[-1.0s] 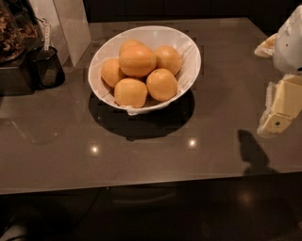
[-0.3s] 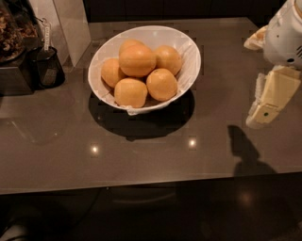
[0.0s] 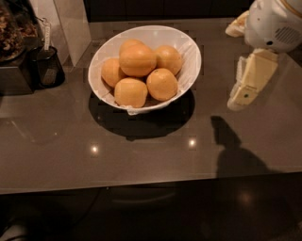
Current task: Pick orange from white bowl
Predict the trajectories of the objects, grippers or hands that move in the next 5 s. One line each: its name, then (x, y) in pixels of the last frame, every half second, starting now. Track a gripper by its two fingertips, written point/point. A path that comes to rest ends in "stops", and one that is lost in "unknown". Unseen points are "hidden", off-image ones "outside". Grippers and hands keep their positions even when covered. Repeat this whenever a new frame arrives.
robot gripper: (232, 106)/(227, 32) (211, 87)/(205, 18) (207, 86)/(201, 15) (189, 82)/(180, 14) (172, 78)/(159, 13) (167, 76)/(154, 14) (159, 73)/(148, 21) (152, 73)/(142, 29) (138, 81)/(123, 36) (132, 81)/(119, 43) (127, 77)/(118, 50)

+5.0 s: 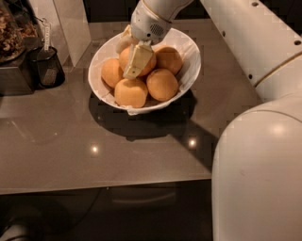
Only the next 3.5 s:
large orange: (137, 61) (139, 62) (140, 62) (139, 61) (140, 60) (154, 53) (173, 49) (185, 49)
robot gripper: (127, 77)/(118, 50) (129, 76)/(121, 53) (129, 76)/(122, 53) (128, 75)/(122, 52) (128, 73)/(122, 51) (142, 68)/(133, 41) (159, 67)/(152, 33) (170, 69)/(164, 30)

